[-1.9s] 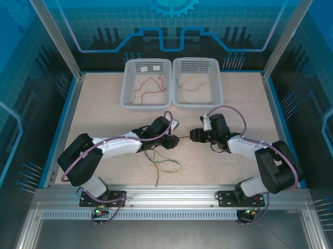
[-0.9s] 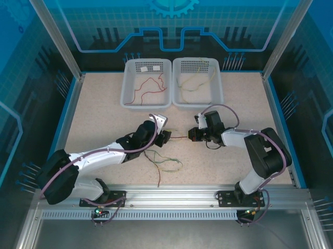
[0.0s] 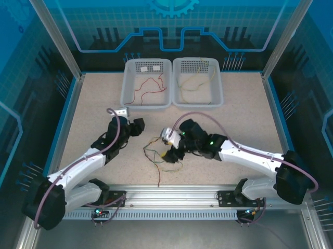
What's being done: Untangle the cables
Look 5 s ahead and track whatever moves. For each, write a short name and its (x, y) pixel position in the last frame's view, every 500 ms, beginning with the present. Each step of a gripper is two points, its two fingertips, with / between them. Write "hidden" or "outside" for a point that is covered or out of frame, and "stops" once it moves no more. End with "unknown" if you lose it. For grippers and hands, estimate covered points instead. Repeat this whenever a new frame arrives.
red cable: (160, 153) (159, 154) (154, 150) (159, 150) (162, 152) (161, 152) (160, 150) (160, 149) (160, 147) (163, 140) (166, 132)
yellow-green cable: (164, 154) (163, 154) (158, 149) (164, 147) (165, 148) (165, 148) (163, 146) (162, 146) (163, 144) (169, 140) (176, 135)
robot's left gripper: (130, 122)/(141, 120) (125, 130)/(137, 127) (127, 131)/(139, 128) (137, 126)/(150, 125) (137, 128)/(150, 127) (137, 127)/(150, 127) (137, 127)/(150, 127) (137, 127)/(150, 126) (137, 127)/(150, 126) (137, 126)/(150, 125) (136, 122)/(149, 122)
robot's right gripper: (162, 155)/(166, 144) (163, 174)/(163, 162) (163, 161)/(163, 161) (166, 139)/(166, 139) (170, 153)/(173, 142) (173, 156)/(174, 145) (170, 156)/(171, 145) (172, 159)/(171, 147) (171, 156)/(170, 149) (168, 151)/(168, 151) (170, 138)/(170, 138)

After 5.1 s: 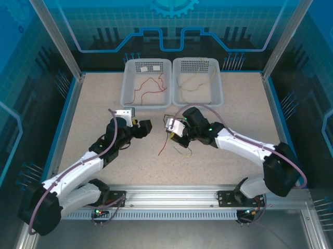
red cable: (167, 130) (174, 121) (172, 117) (168, 114) (164, 112) (150, 113) (144, 115) (139, 113) (123, 113) (102, 116) (120, 80)
yellow-green cable: (177, 134) (183, 129) (182, 128) (179, 128) (177, 128) (174, 125) (175, 123) (183, 116) (201, 112) (223, 113) (212, 120)
robot's left gripper: (137, 121)/(149, 121) (157, 122)/(167, 130) (173, 128)/(177, 135) (167, 121)/(167, 121) (158, 119)/(158, 119) (132, 114)/(132, 114) (124, 116)/(124, 116) (105, 115)/(105, 115) (91, 103)/(91, 103) (78, 102)/(78, 102) (109, 78)/(109, 78)
robot's right gripper: (172, 136)/(172, 136) (177, 128)/(178, 128) (177, 127)/(177, 127) (178, 127)/(178, 126) (183, 123)/(183, 123) (199, 114)/(199, 113) (226, 108)/(226, 108) (245, 111)/(245, 111) (255, 117)/(255, 117) (266, 122)/(266, 122) (260, 123)/(260, 123)

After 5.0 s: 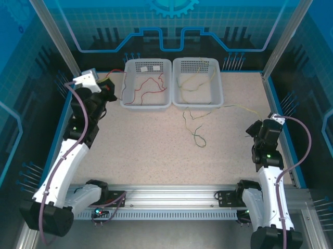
red cable: (120, 80) (143, 67) (148, 72) (153, 80) (151, 84) (148, 86) stops
yellow-green cable: (212, 120) (212, 120) (212, 121) (209, 123) (203, 120) (205, 96) (207, 80) (202, 79) (196, 83) (194, 84) (194, 84)
robot's left gripper: (109, 79)/(109, 79) (115, 59)/(115, 59) (131, 60)/(131, 60) (141, 75)/(141, 75) (139, 85)/(148, 84) (133, 76)/(147, 75) (143, 96)/(157, 97) (134, 114)/(149, 115) (136, 115)/(151, 117) (136, 117)/(151, 119) (137, 118)/(151, 120)
robot's right gripper: (260, 123)/(260, 123) (262, 122)/(262, 122) (260, 123)/(260, 123) (252, 119)/(252, 119) (245, 110)/(245, 110) (255, 87)/(255, 87) (257, 61)/(257, 61) (234, 61)/(234, 61) (218, 78)/(218, 78) (211, 88)/(211, 88) (207, 88)/(207, 88)

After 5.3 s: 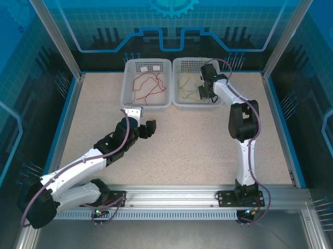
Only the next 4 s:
yellow-green cable: (194, 85) (194, 85) (194, 86) (197, 87) (199, 87) stops
robot's left gripper: (137, 118)/(152, 120) (138, 118)/(153, 121) (139, 119)/(153, 121) (138, 118)/(154, 120) (138, 117)/(154, 120) (123, 115)/(142, 115) (102, 121)/(121, 119) (106, 122)/(124, 122) (104, 114)/(122, 113)
robot's right gripper: (207, 95)/(207, 95) (205, 98)/(205, 98) (203, 91)/(207, 90) (202, 84)/(211, 82) (203, 84)/(219, 81) (211, 90)/(230, 88) (218, 120)/(236, 118) (215, 122)/(232, 119) (217, 116)/(234, 114)

